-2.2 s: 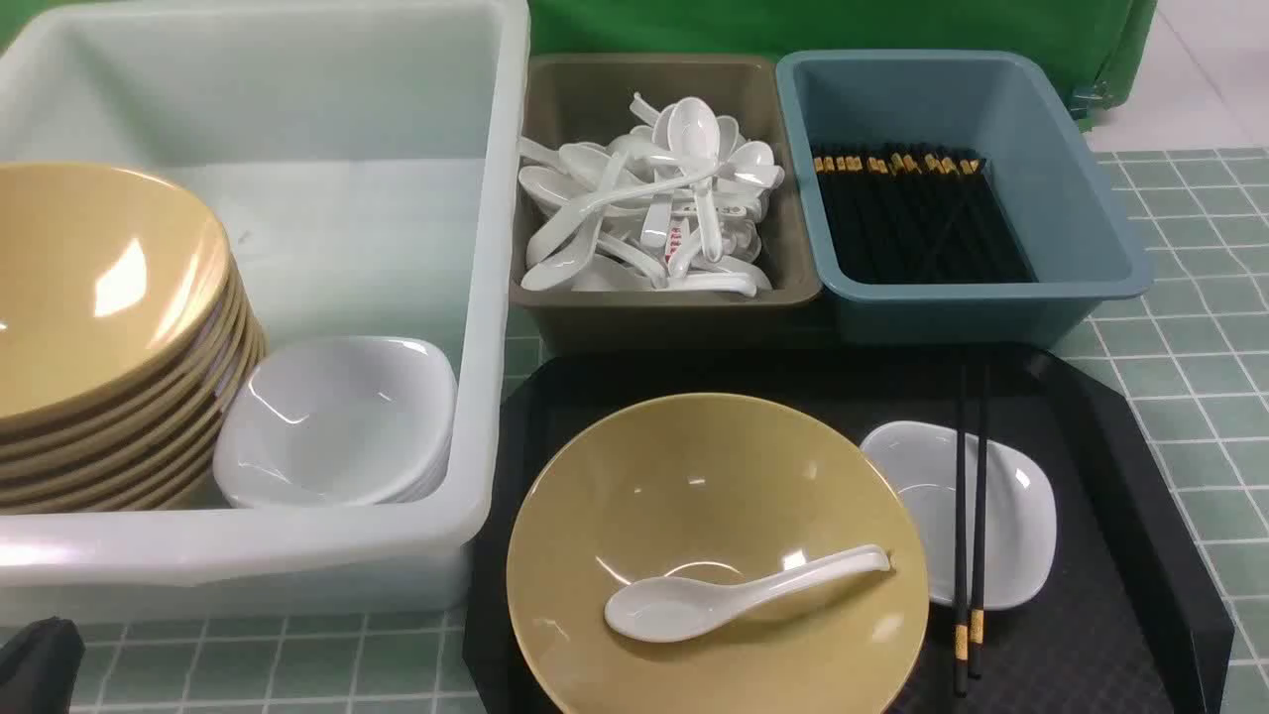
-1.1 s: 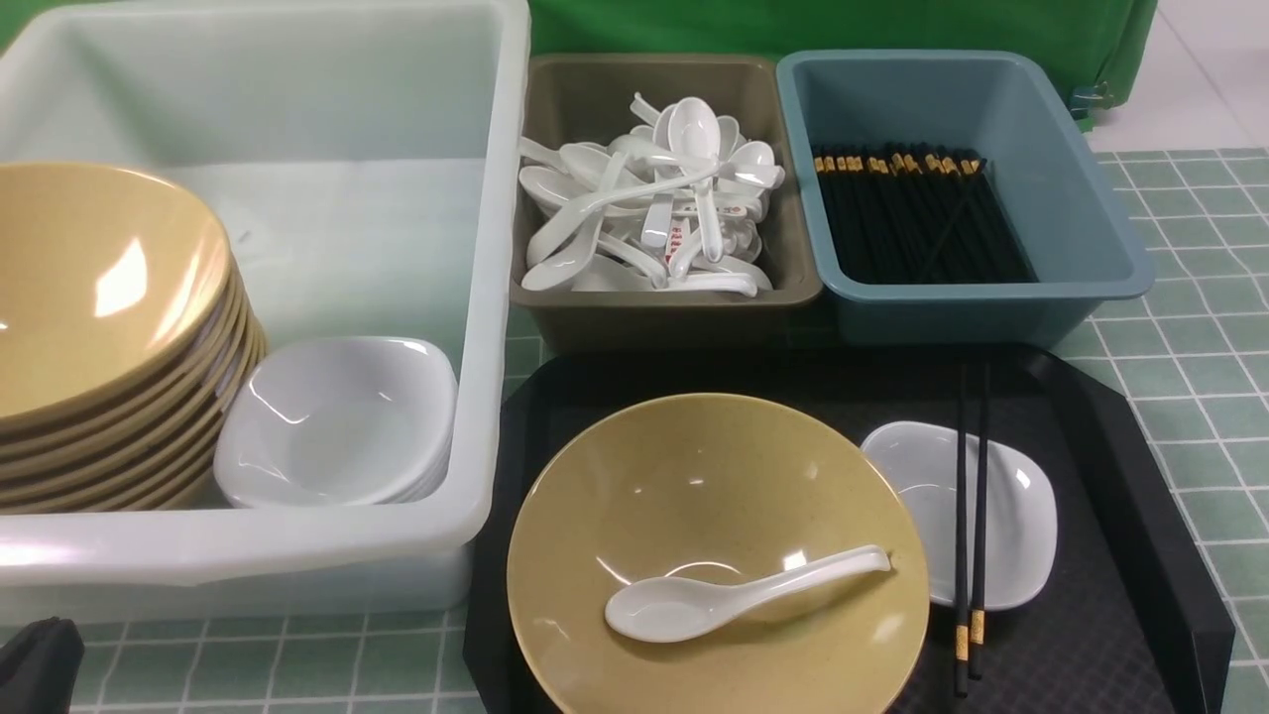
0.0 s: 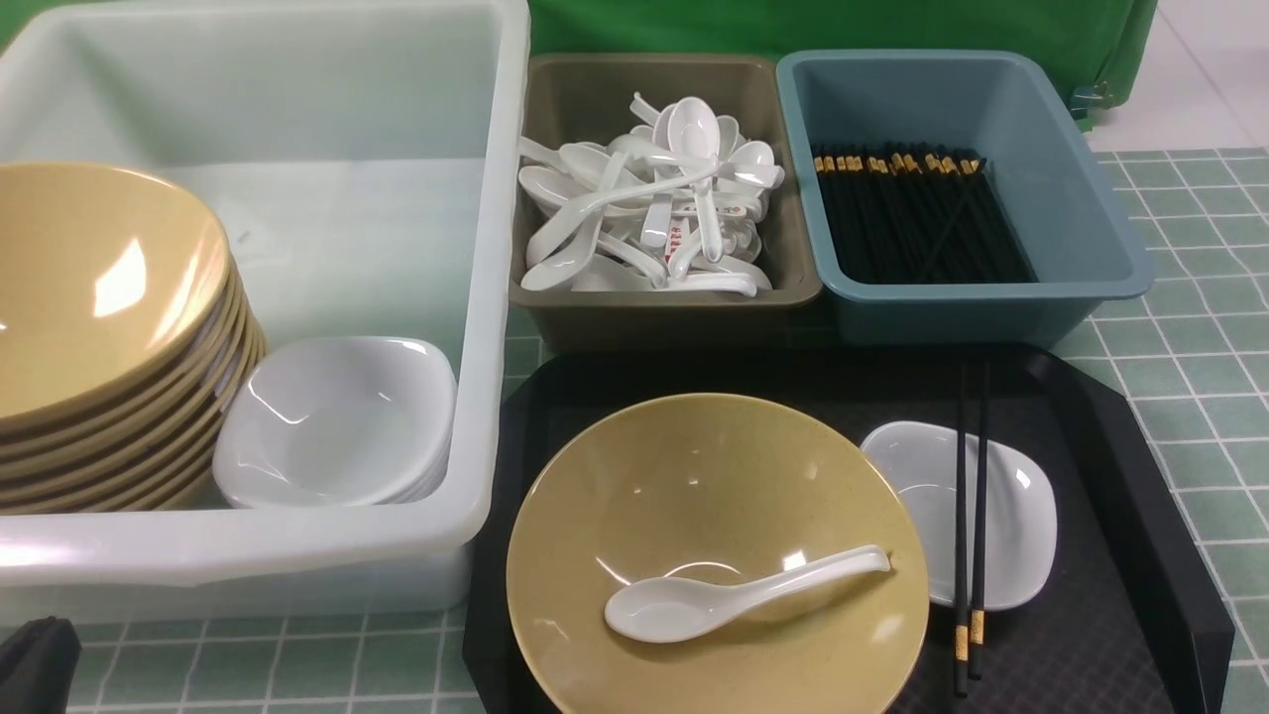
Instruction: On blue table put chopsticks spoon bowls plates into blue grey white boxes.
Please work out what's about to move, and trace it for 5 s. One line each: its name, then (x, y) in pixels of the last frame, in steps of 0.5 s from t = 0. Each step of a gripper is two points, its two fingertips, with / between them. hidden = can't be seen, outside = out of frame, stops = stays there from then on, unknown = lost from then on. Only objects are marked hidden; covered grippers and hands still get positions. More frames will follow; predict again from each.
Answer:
black chopstick with gold band: (962, 530) (962, 530) (962, 530) (962, 530) (962, 530) (962, 530) (968, 531) (981, 541) (986, 418) (975, 237) (982, 223)
black chopstick with gold band: (981, 520) (981, 520) (981, 520) (981, 520) (981, 520) (981, 520) (983, 521) (989, 529) (988, 392) (984, 199) (982, 191)
blue plastic box: (962, 194) (962, 194) (962, 194) (962, 194) (962, 194) (962, 194) (962, 194) (962, 194) (962, 194) (1012, 156) (1026, 164)
robot's left gripper: (51, 643)/(51, 643) (56, 632)/(56, 632) (118, 592)/(118, 592) (48, 500)/(48, 500) (114, 452)/(114, 452) (527, 346)/(527, 346) (565, 362)/(565, 362) (566, 357)/(566, 357) (574, 348)/(574, 348) (705, 86)/(705, 86) (637, 70)/(637, 70)
robot's right gripper: outside outside outside outside (1236, 481)/(1241, 479) (1027, 498)/(1038, 494) (952, 509)/(1043, 502) (937, 524)/(1002, 523) (958, 481)/(981, 478) (933, 125)/(955, 125) (946, 238)/(967, 235)

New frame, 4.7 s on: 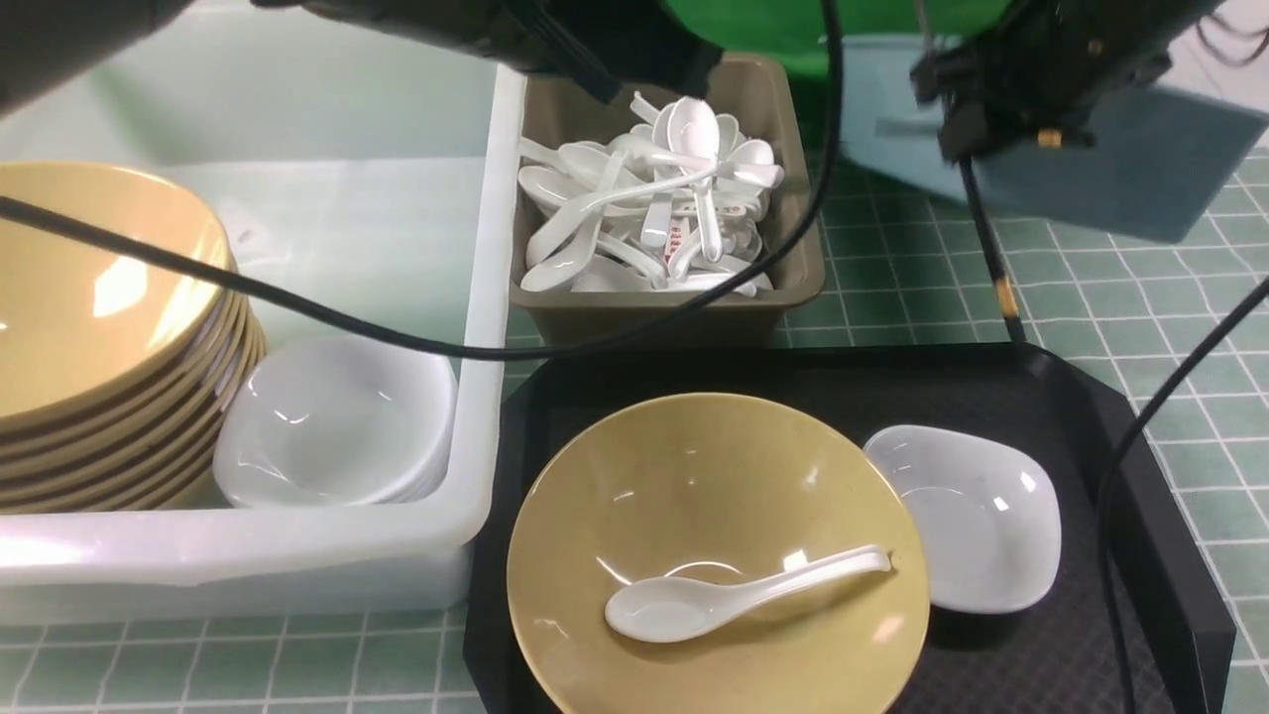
black chopstick with gold band: (968, 173) (991, 257) (989, 345) (1029, 231) (1001, 196) (952, 216) (932, 224) hidden hidden (932, 224) (932, 224)
black chopstick with gold band: (983, 133) (982, 230) (974, 324) (1022, 211) (1006, 180) (970, 210) (956, 222) hidden hidden (956, 222) (956, 222)
white soup spoon: (738, 595) (738, 595) (738, 595) (738, 595) (738, 595) (738, 595) (738, 595) (738, 595) (736, 590) (707, 418) (663, 149)
blue plastic box: (1045, 131) (1013, 185) (990, 206) stops
robot's left gripper: (654, 44)/(654, 44) (629, 98)/(629, 98) (607, 167)/(607, 167) (601, 127)/(601, 127) (629, 94)/(629, 94) (567, 62)/(567, 62) (416, 288)/(416, 288) (372, 471)/(372, 471) (352, 607)/(352, 607) (322, 475)/(322, 475) (344, 255)/(344, 255)
robot's right gripper: (945, 169)/(967, 167) (946, 270)/(960, 268) (933, 349)/(946, 345) (975, 256)/(989, 252) (934, 135)/(948, 135) (922, 160)/(999, 151) (919, 223)/(987, 182) (797, 630)/(786, 526) (770, 647)/(757, 583) (735, 537)/(733, 509) (669, 133)/(688, 116)

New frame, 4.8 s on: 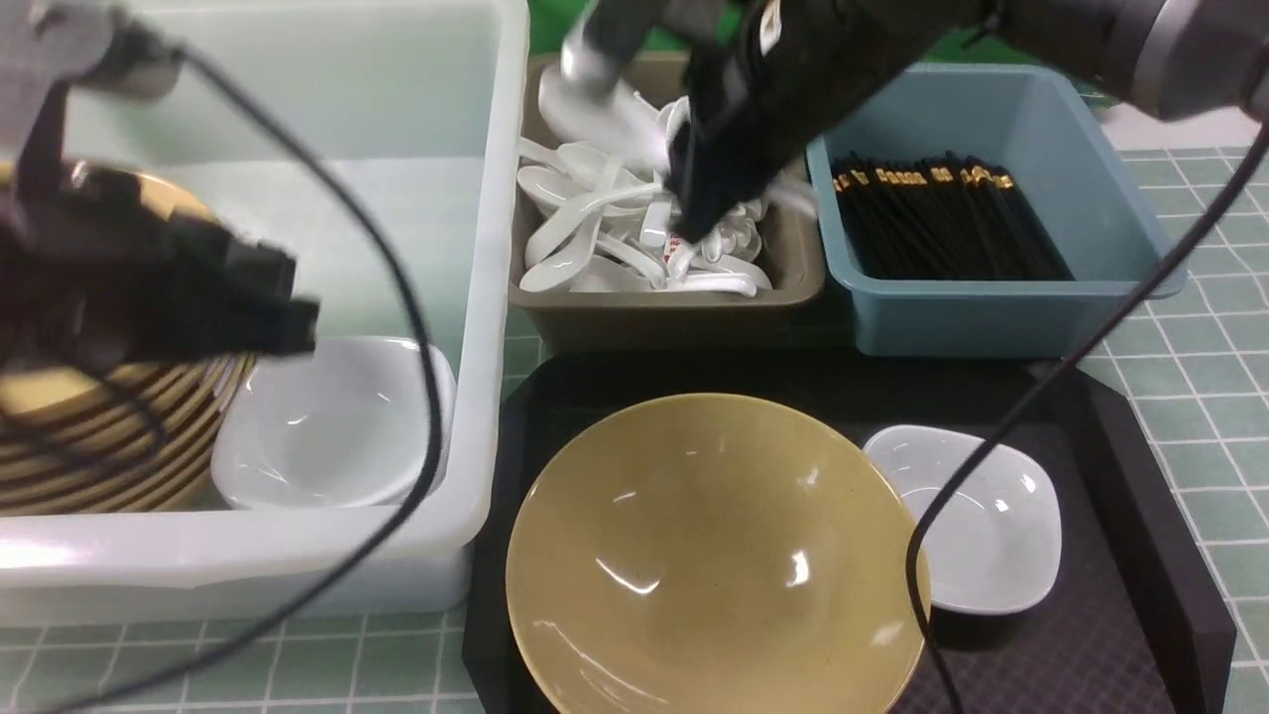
large yellow bowl: (718, 569) (718, 569) (718, 569) (718, 569) (735, 520) (483, 389) (92, 230) (36, 230) (31, 255) (28, 274) (28, 274)
robot's left gripper: (271, 278)/(271, 278) (435, 312)/(437, 313) (593, 319)/(656, 362) (639, 397)/(698, 450) (659, 442)/(663, 445) (409, 109)/(413, 109) outside outside outside/(98, 9) (752, 353)/(839, 391) (870, 428)/(936, 462)
robot's right gripper: (674, 197)/(687, 174) (667, 123)/(736, 88) (831, 105)/(892, 58) (1006, 181)/(1032, 158) (967, 217)/(974, 208) (770, 173)/(774, 165) (658, 208)/(661, 199) (652, 208)/(655, 198) (794, 204)/(798, 194) (1222, 321)/(1229, 314) outside

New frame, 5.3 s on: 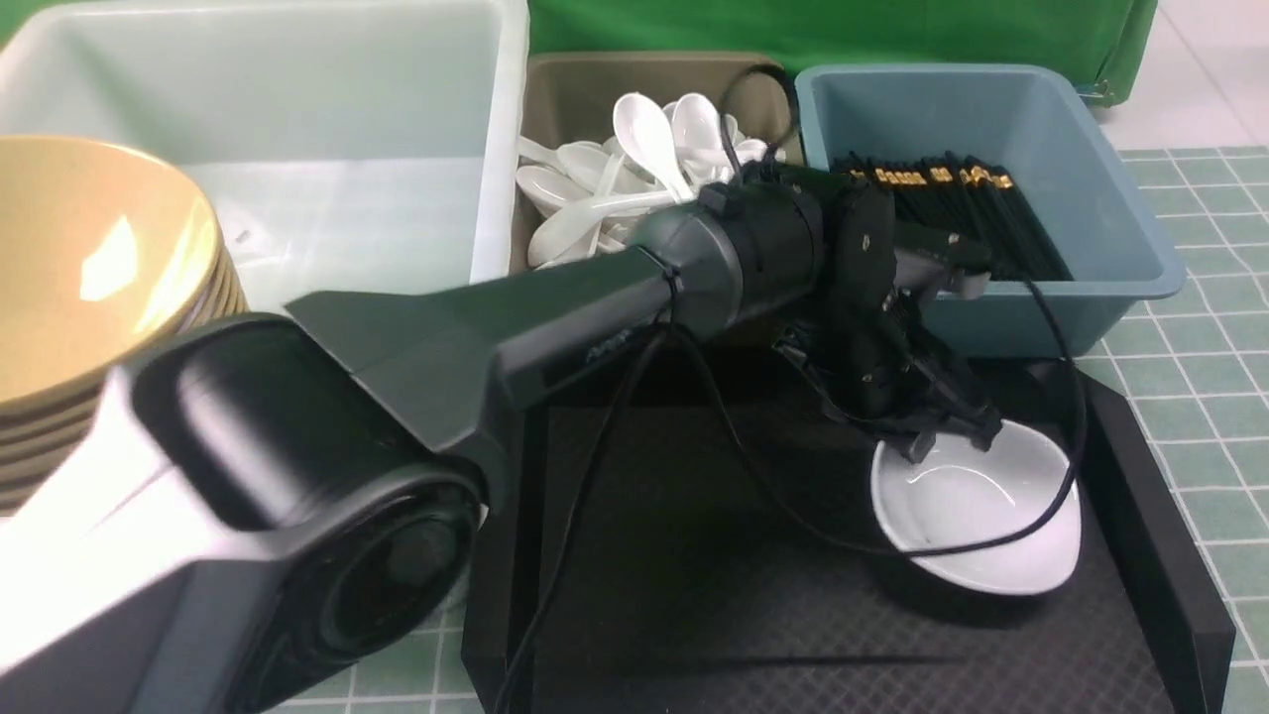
small white dish: (976, 506) (757, 206) (447, 324) (332, 374) (335, 401) (333, 416) stops
robot's left gripper: (907, 446)/(919, 452) (710, 126)/(713, 127) (213, 261)/(216, 262) (267, 301)/(273, 304) (222, 209)/(319, 258) (173, 183)/(190, 191) (80, 510)/(81, 511) (58, 512)/(58, 512) stops
robot's right gripper: outside (1144, 285)/(1149, 276) (901, 243)/(906, 234) (900, 244)/(905, 234) (901, 243)/(906, 234) (949, 285)/(954, 275) (1125, 377)/(1132, 367) (1188, 340)/(1197, 328) (1201, 366)/(1211, 355) outside outside

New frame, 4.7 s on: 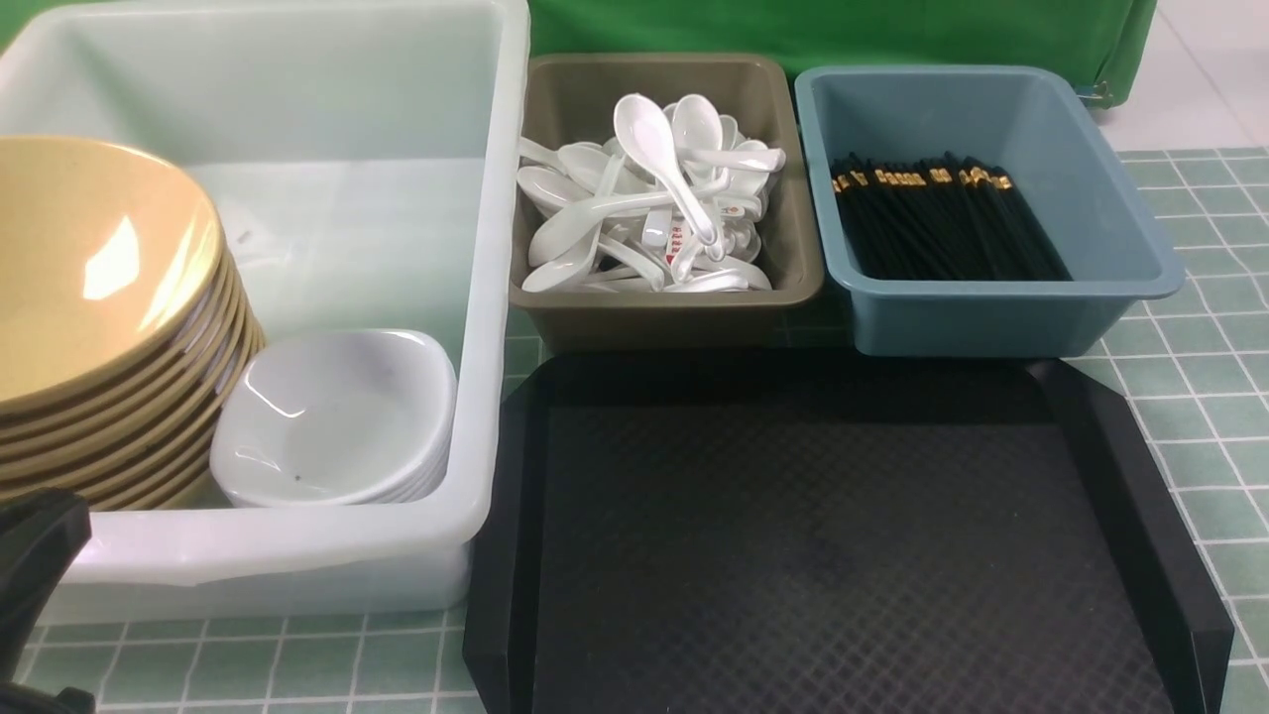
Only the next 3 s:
robot's left gripper: (58, 516)/(58, 516) (58, 516)/(58, 516) (99, 536)/(100, 536) (51, 600)/(51, 600) (77, 641)/(78, 641) stops

